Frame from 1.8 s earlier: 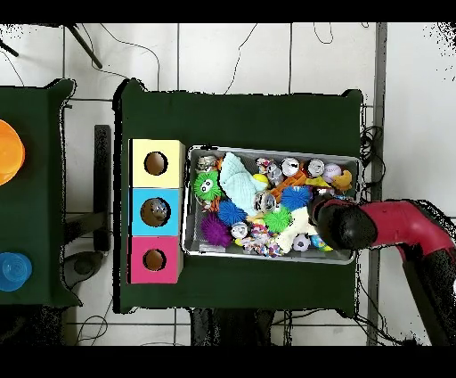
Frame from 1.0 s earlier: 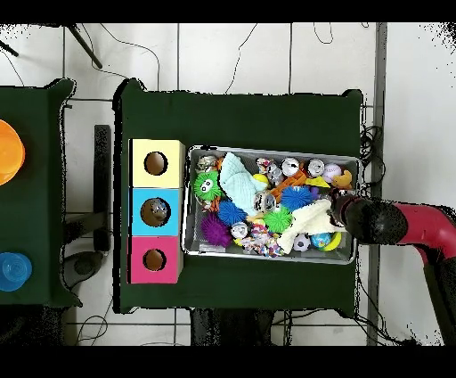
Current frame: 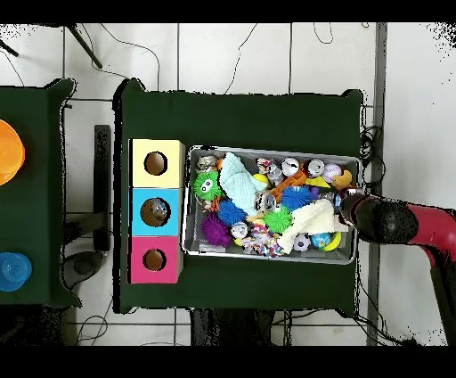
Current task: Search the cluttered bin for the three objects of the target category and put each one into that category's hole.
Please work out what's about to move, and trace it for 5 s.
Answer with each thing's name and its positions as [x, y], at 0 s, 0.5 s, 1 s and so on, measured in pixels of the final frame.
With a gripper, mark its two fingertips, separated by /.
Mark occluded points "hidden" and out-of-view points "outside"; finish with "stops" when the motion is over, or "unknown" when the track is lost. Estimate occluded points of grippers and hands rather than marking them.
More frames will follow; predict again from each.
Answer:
crushed clear plastic bottle: [330, 196] [330, 196] [329, 195] [327, 195] [328, 194] [335, 193] [342, 191] [323, 192] [296, 195] hidden hidden
gripper: [335, 206]/[336, 192] [337, 203]/[338, 190] [336, 201]/[337, 190] [334, 195]/[334, 194] [335, 195]/[335, 194] [347, 195]/[347, 194] [354, 192]/[354, 191] [334, 194]/[334, 193] [309, 197]/[309, 196] [278, 203]/[278, 202] [252, 207]/[252, 206]

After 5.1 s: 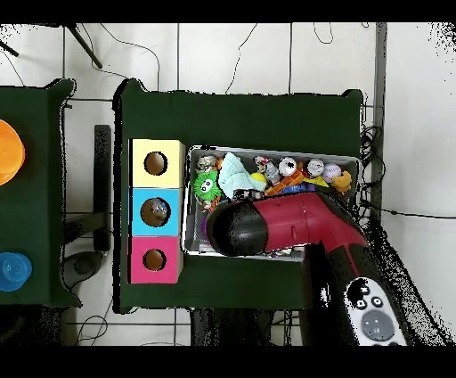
gripper: [249, 208]/[249, 207] [237, 209]/[238, 208] [223, 211]/[223, 210] [207, 214]/[207, 213] [203, 208]/[203, 208] [190, 204]/[191, 203] [184, 199]/[184, 198] [184, 203]/[184, 202] [190, 205]/[190, 204] [185, 209]/[186, 208] [172, 212]/[172, 211]

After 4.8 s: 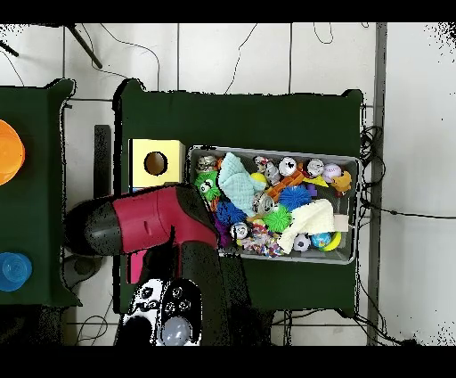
gripper: [177, 212]/[178, 211] [166, 212]/[167, 211] [162, 212]/[162, 211] [160, 208]/[160, 207] [158, 205]/[159, 204] [159, 204]/[159, 203] [157, 209]/[163, 196] [157, 208]/[163, 194] [155, 205]/[161, 192] [142, 198]/[149, 184] [147, 197]/[155, 183]

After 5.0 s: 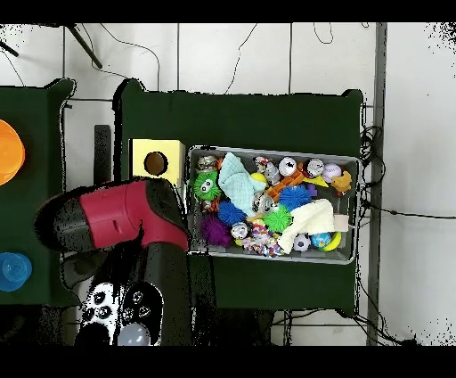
gripper: [155, 198]/[164, 185] [169, 203]/[179, 190] [166, 206]/[173, 197] [170, 205]/[170, 205] [173, 213]/[173, 213] [174, 218]/[174, 218] [166, 222]/[166, 222] [158, 217]/[158, 217] [160, 212]/[160, 212] [163, 211]/[163, 211] [167, 210]/[167, 210]

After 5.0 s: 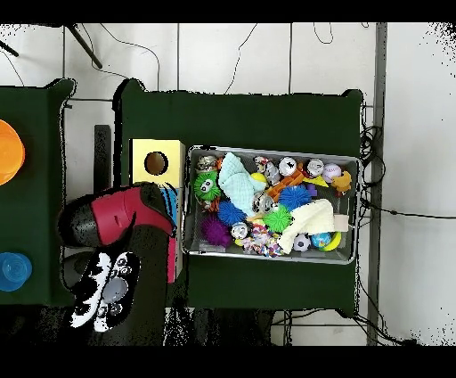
gripper: [167, 210]/[167, 210] [167, 210]/[167, 210] [166, 207]/[166, 207] [165, 204]/[165, 204] [162, 200]/[162, 200] stops

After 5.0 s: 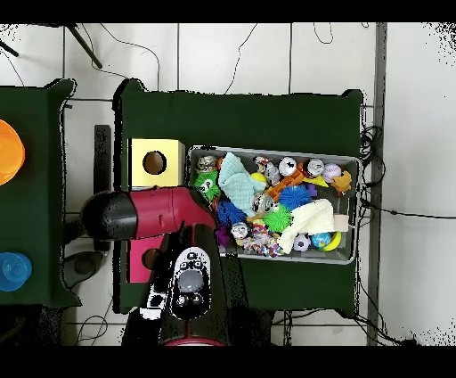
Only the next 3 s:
gripper: [161, 201]/[161, 201] [158, 204]/[158, 204] [163, 210]/[163, 210] [182, 210]/[182, 210] [196, 209]/[196, 209] [210, 209]/[210, 209] [223, 214]/[223, 214]

